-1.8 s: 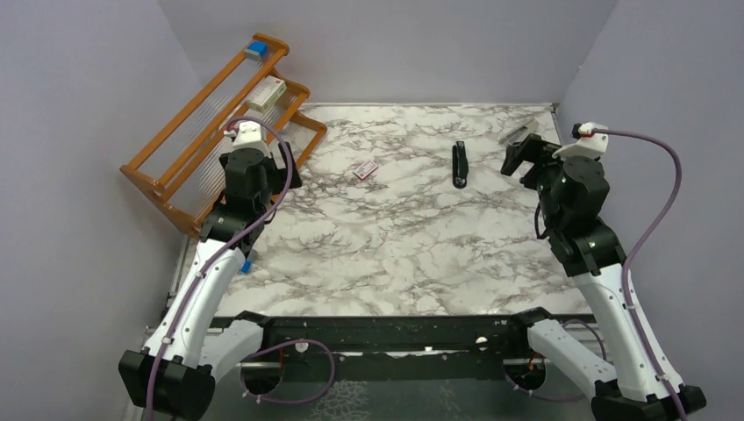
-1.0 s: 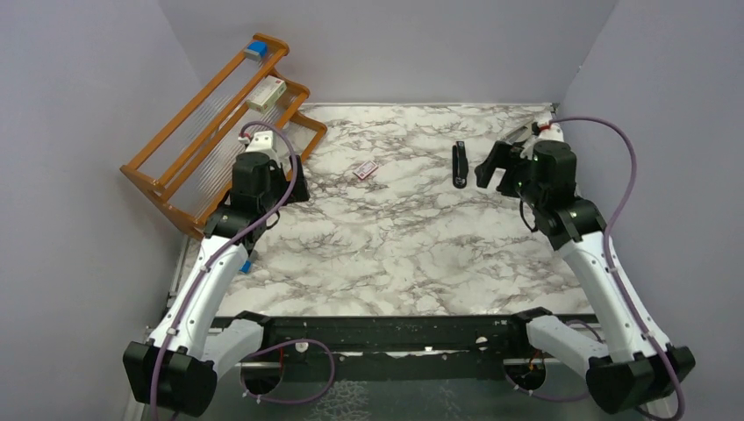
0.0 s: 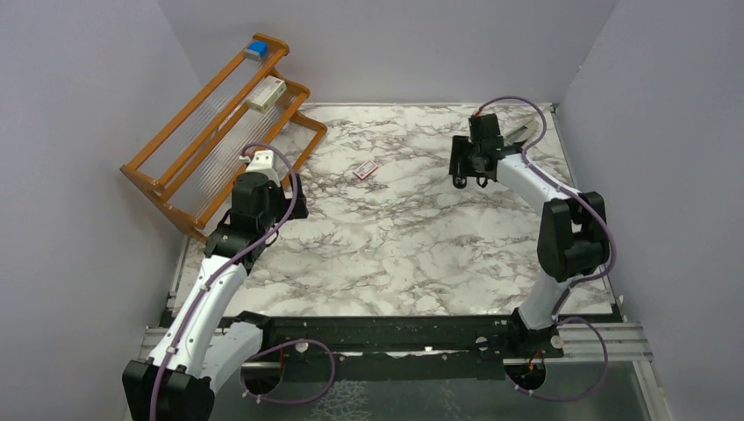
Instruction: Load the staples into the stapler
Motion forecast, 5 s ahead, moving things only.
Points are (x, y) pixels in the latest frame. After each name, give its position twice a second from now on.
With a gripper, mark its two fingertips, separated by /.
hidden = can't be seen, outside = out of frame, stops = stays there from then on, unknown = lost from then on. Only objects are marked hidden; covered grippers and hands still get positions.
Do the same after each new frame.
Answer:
black stapler: (459, 164) (459, 164) (459, 164) (457, 166) (443, 175) (391, 226) (371, 251) stops
robot's left gripper: (269, 200)/(304, 197) (272, 200)/(307, 198) (277, 201)/(311, 199) (274, 200)/(308, 197) (265, 194)/(301, 191) (250, 183)/(290, 183) (248, 188)/(288, 189) (252, 192)/(291, 193) (284, 191)/(318, 202) (317, 190)/(344, 207) (364, 206)/(368, 242)
robot's right gripper: (454, 170)/(477, 172) (454, 164)/(469, 164) (456, 163)/(465, 163) (458, 166)/(465, 166) (445, 172)/(452, 171) (387, 231)/(392, 225) (376, 255)/(378, 248) (371, 254)/(376, 238) (394, 240)/(408, 228) (413, 244)/(431, 236) (414, 251)/(432, 242)

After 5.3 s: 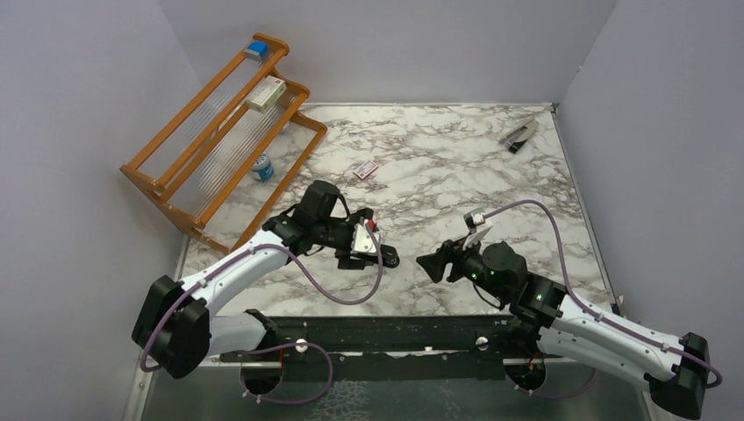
black stapler: (370, 252) (370, 252) (370, 252) (374, 249) (378, 245) (380, 238) (379, 230) (379, 228) (379, 228) (378, 227) (394, 221)
robot's left gripper: (379, 231)/(374, 263) (384, 247)/(377, 275) (391, 236)/(386, 263) (387, 245)/(383, 265) (390, 242)/(390, 251) (389, 228)/(391, 238) (383, 219)/(388, 227) (384, 215)/(389, 224) (386, 216)/(391, 224) (386, 213)/(391, 222) (370, 211)/(376, 220)
robot's right gripper: (418, 257)/(436, 249) (419, 262)/(436, 256) (418, 265)/(434, 259) (417, 266)/(434, 261) (417, 265)/(434, 261) (425, 250)/(439, 254) (423, 221)/(434, 227) (406, 202)/(416, 206) (397, 209)/(407, 212) (395, 210)/(396, 210) (421, 203)/(422, 203)

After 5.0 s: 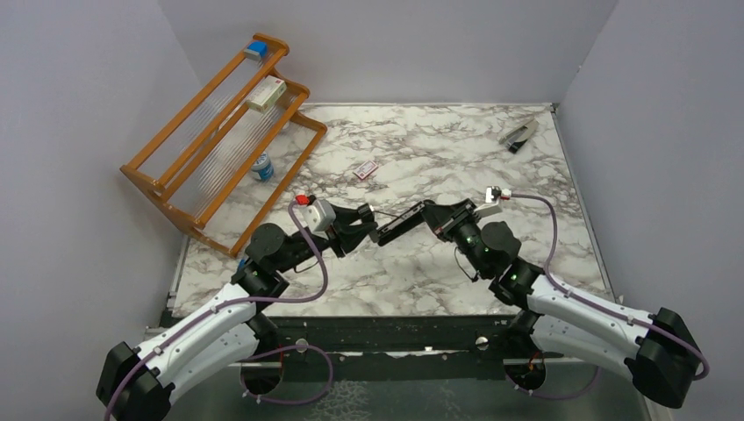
black stapler: (394, 221) (402, 214) (416, 204) (430, 206) (416, 211) (411, 213) (410, 215) (409, 219) (408, 222) (394, 243) (381, 231)
robot's left gripper: (370, 211)/(376, 220) (357, 222)/(363, 231) (340, 215)/(357, 235) (357, 207)/(373, 230) (385, 213)/(393, 239) (393, 222)/(396, 237) (392, 222)/(395, 232) (392, 218)/(395, 227) (390, 223)/(392, 233) (383, 235)/(382, 244) (377, 226)/(376, 234)
robot's right gripper: (422, 203)/(422, 203) (439, 185)/(440, 185) (459, 174)/(460, 175) (454, 177)/(455, 177) (437, 185)/(438, 185) (436, 184)/(436, 184) (437, 184)/(437, 185) (454, 180)/(458, 182) (469, 185)/(476, 188) (456, 201)/(465, 200) (449, 216)/(459, 214)

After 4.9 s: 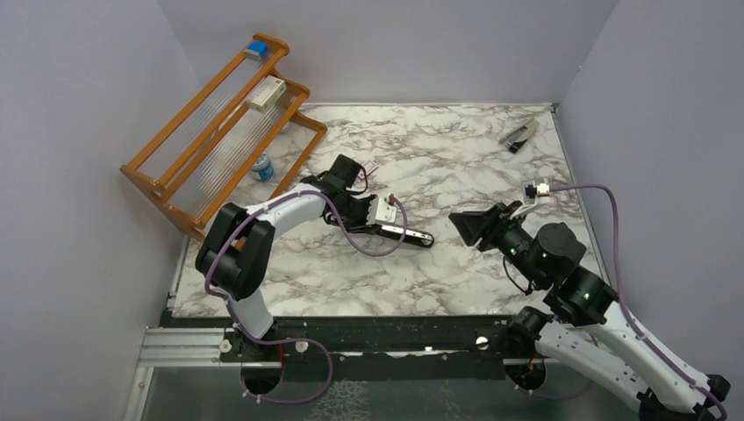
robot's left gripper: (378, 225)/(377, 233) (374, 231)/(373, 238) (374, 226)/(372, 235) (374, 214)/(373, 225) (352, 167)/(365, 188) (321, 185)/(345, 194) (314, 201)/(339, 206) stops
robot's right gripper: (451, 213)/(461, 212) (444, 221)/(453, 219) (443, 226)/(453, 224) (446, 226)/(456, 226) (452, 200)/(465, 201) (464, 158)/(478, 161) (509, 127)/(521, 134) (510, 127)/(521, 134) (517, 132)/(527, 139) stops

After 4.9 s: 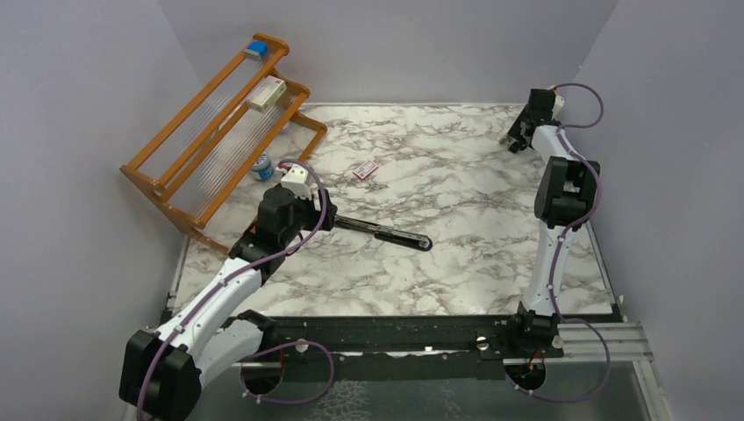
beige and black stapler: (518, 135) (513, 134) (501, 134) (462, 144) (441, 159) (427, 170) (426, 171) (428, 169) (429, 169) (428, 170) (415, 185)
robot's left gripper: (310, 202)/(335, 206) (310, 203)/(336, 207) (310, 203)/(336, 207) (310, 203)/(336, 207) (310, 202)/(335, 205) (286, 194)/(315, 196) (282, 197)/(311, 198) (282, 197)/(312, 198) (282, 198)/(312, 199) (282, 200)/(311, 200) (270, 179)/(302, 179)
robot's right gripper: (515, 136)/(527, 143) (508, 140)/(524, 146) (504, 140)/(516, 143) (458, 152)/(470, 151) (432, 176)/(442, 171) (417, 179)/(426, 168) (435, 161)/(450, 156) (433, 172)/(449, 168) (429, 178)/(444, 174) (431, 179)/(441, 174) (424, 190)/(431, 182)

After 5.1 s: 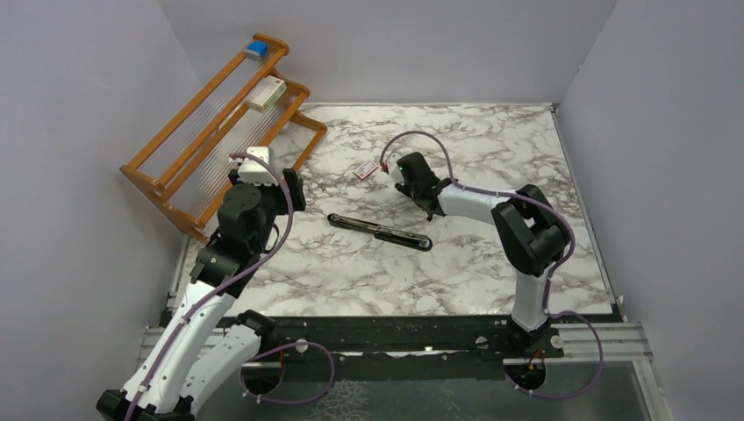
beige and black stapler: (412, 190) (403, 213) (400, 213) (402, 192) (409, 193) (409, 192) (408, 193) (391, 228) (377, 257) (375, 265) (374, 269)
robot's left gripper: (268, 178)/(300, 178) (266, 179)/(298, 179) (265, 179)/(298, 179) (266, 180)/(298, 180) (276, 180)/(307, 183) (283, 181)/(313, 188) (287, 187)/(317, 196) (272, 175)/(305, 185) (268, 181)/(302, 191) (271, 188)/(304, 199) (281, 193)/(312, 209)
robot's right gripper: (424, 191)/(431, 182) (422, 199)/(429, 185) (412, 200)/(422, 182) (404, 191)/(424, 174) (412, 203)/(429, 190) (413, 202)/(423, 194) (415, 201)/(421, 196) (390, 219)/(394, 211) (390, 267)/(392, 258) (386, 274)/(388, 265) (388, 270)/(393, 255)

